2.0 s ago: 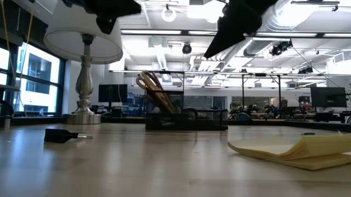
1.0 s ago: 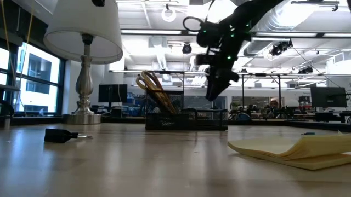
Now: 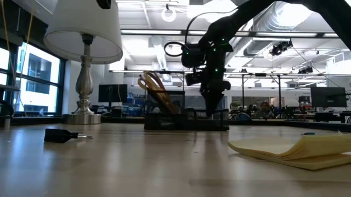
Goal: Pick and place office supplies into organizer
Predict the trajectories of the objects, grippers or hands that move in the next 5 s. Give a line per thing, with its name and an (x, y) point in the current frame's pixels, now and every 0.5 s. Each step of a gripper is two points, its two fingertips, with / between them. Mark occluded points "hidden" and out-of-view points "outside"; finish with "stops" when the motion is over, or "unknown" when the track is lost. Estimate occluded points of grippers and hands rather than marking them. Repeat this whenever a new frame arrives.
robot's right gripper: (209, 116)/(209, 116) (210, 116)/(210, 116) (211, 116)/(211, 116) (211, 116)/(211, 116) (211, 116)/(210, 116) (214, 100)/(212, 100) (255, 75)/(251, 78) (291, 105)/(288, 106) (304, 121)/(311, 122) (305, 128)/(313, 128) (303, 134)/(310, 135)

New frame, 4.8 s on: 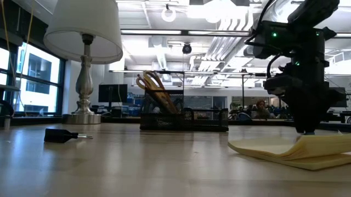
small binder clip: (308, 134) hidden hidden hidden (299, 131) (299, 131) (299, 131) (299, 131) (299, 131) (299, 131) (289, 129)
robot's right gripper: (301, 133)/(308, 133) (309, 135)/(316, 136) (308, 135)/(315, 136) (314, 141)/(319, 140) (313, 126)/(313, 126) (282, 98)/(281, 97) (297, 120)/(296, 118) (301, 130)/(300, 128) (303, 132)/(302, 130) stops

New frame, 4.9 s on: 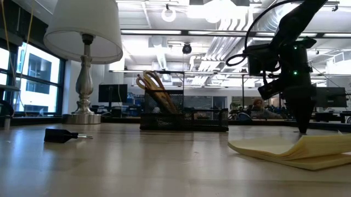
small binder clip: (299, 131) (248, 119) (196, 106) (169, 95) hidden hidden hidden hidden hidden hidden hidden
robot's left gripper: outside outside outside outside outside outside outside (111, 47)/(109, 31) (76, 106)/(84, 93) (76, 94)/(90, 89) (70, 118)/(89, 116)
robot's right gripper: (303, 134)/(303, 134) (261, 107)/(261, 108) (189, 95)/(189, 95) (169, 94)/(170, 94) (168, 93)/(170, 94) (166, 80)/(163, 85) (135, 62)/(132, 63) (206, 58)/(203, 59) (230, 52)/(229, 53) (230, 60)/(228, 60) (224, 53)/(223, 53)

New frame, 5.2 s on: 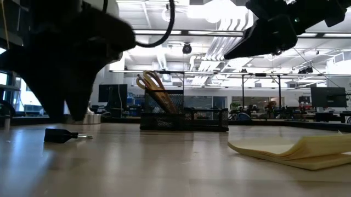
stubby black screwdriver: (65, 136) (64, 136) (63, 136) (70, 135) (76, 135) (81, 135) (84, 135) (87, 135) (92, 134) (98, 132) (121, 115)
robot's left gripper: (70, 122)/(89, 122) (65, 126)/(83, 128) (65, 130)/(84, 132) (63, 134)/(81, 137) (71, 135)/(90, 137) (77, 133)/(96, 134) (90, 130)/(108, 131) (96, 127)/(105, 132) (93, 139)/(102, 143) (101, 137)/(106, 139) (119, 122)/(124, 123)

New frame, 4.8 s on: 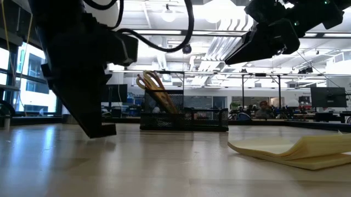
stubby black screwdriver: (103, 131) (148, 92) (161, 88) (166, 90) hidden hidden hidden hidden hidden hidden hidden
robot's left gripper: (106, 134)/(108, 135) (149, 92)/(153, 93) (154, 94)/(160, 94) (161, 92)/(168, 91) (161, 91)/(170, 91) (157, 89)/(176, 88) (157, 59)/(175, 55) (157, 60)/(171, 50) (167, 77)/(169, 66) (163, 59)/(148, 37) (168, 66)/(156, 45)
robot's right gripper: (227, 63)/(225, 62) (227, 63)/(225, 63) (228, 65)/(226, 64) (229, 67)/(227, 66) (229, 67)/(227, 66) (230, 67)/(228, 66) (245, 63)/(239, 65) (255, 103)/(247, 107) (274, 113)/(257, 124) (273, 131)/(261, 139) (285, 139)/(270, 147)

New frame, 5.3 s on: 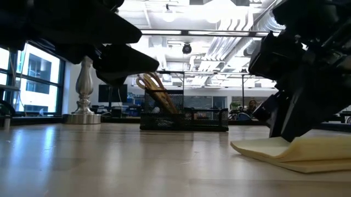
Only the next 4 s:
yellow sticky note pad: (299, 153) (288, 139) (215, 94) (206, 88) (204, 101) (203, 112) (203, 115) stops
robot's left gripper: (167, 71)/(156, 51) (167, 71)/(156, 52) (163, 81)/(152, 64) (162, 81)/(150, 64) stops
robot's right gripper: (289, 142)/(277, 148) (276, 139)/(276, 140) (215, 74)/(215, 74) (210, 83)/(210, 83) (206, 98)/(206, 98) (206, 101)/(206, 101) (207, 104)/(207, 104) stops

